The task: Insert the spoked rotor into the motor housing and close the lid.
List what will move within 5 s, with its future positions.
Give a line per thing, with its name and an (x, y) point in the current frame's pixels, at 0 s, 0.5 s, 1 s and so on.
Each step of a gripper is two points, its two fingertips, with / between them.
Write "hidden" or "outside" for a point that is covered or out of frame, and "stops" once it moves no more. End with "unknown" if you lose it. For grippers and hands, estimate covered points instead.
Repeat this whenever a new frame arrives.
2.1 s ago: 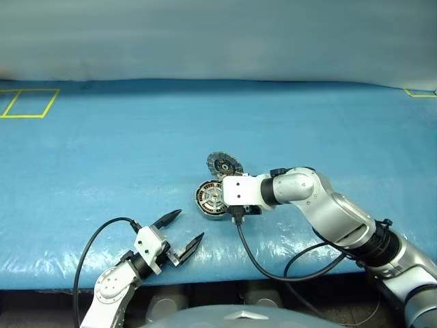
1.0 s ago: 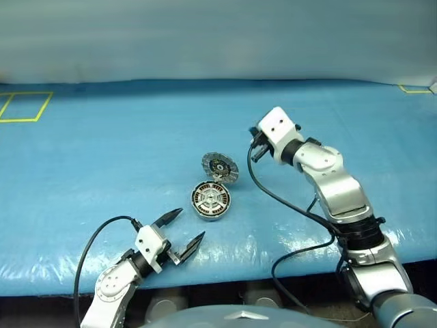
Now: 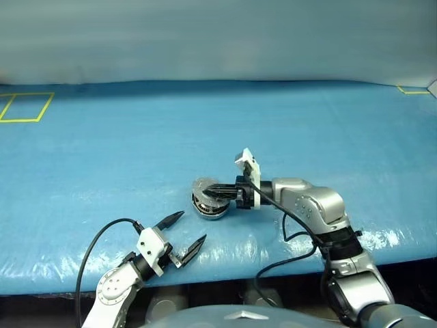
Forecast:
right gripper: (203, 192)/(206, 188) (202, 185)/(206, 182) (198, 196)/(216, 178) (198, 200)/(217, 180) (200, 201)/(216, 183) (198, 200)/(213, 182) (199, 201)/(213, 182) (198, 202)/(210, 182) (198, 203)/(209, 182) stops

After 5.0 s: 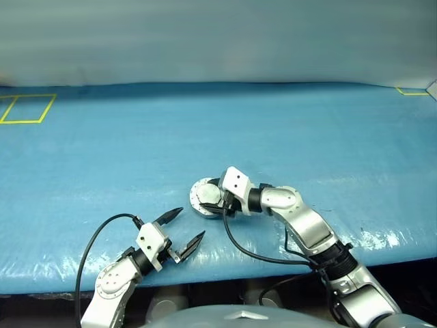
round metal motor housing: (209, 198) (209, 198) (208, 197) (209, 197) (209, 196) (209, 196) (205, 195) (201, 194) (200, 188) (201, 174) (202, 160)
round gray motor lid: (209, 195) (209, 195) (208, 194) (209, 194) (209, 194) (209, 193) (205, 192) (200, 191) (199, 184) (201, 170) (202, 156)
left gripper: (184, 207)/(205, 231) (168, 182)/(189, 194) (187, 181)/(191, 183) (189, 182)/(193, 184) (191, 183)/(195, 185) (192, 182)/(196, 185) (190, 182)/(193, 185) (188, 182)/(190, 185) (184, 179)/(185, 185) (176, 173)/(177, 184) (167, 166)/(169, 184)
right gripper: (199, 204)/(207, 182) (199, 203)/(207, 181) (200, 201)/(208, 181) (207, 199)/(219, 182) (215, 197)/(230, 183) (220, 191)/(236, 187) (215, 192)/(226, 193) (210, 193)/(215, 199) (209, 189)/(212, 196) (211, 176)/(214, 183) (212, 162)/(215, 170)

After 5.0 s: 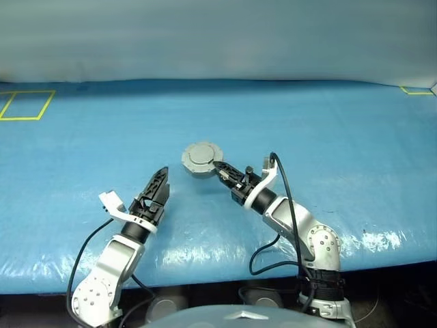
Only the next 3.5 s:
round metal motor housing: (202, 160) (189, 170) (180, 181) (174, 174) (156, 149) (166, 136) (160, 142) (163, 142)
round gray motor lid: (202, 156) (189, 166) (180, 178) (174, 172) (156, 146) (166, 133) (160, 139) (163, 139)
left gripper: (167, 166)/(169, 184) (169, 167)/(177, 188) (176, 170)/(180, 191) (174, 165)/(174, 181) (157, 140)/(156, 152) (169, 127)/(167, 139) (152, 151)/(150, 161) (141, 190)/(170, 196)
right gripper: (212, 162)/(215, 170) (200, 172)/(203, 180) (192, 182)/(195, 191) (196, 193)/(204, 194) (201, 211)/(221, 197) (203, 209)/(225, 195) (203, 208)/(225, 195) (220, 200)/(244, 186)

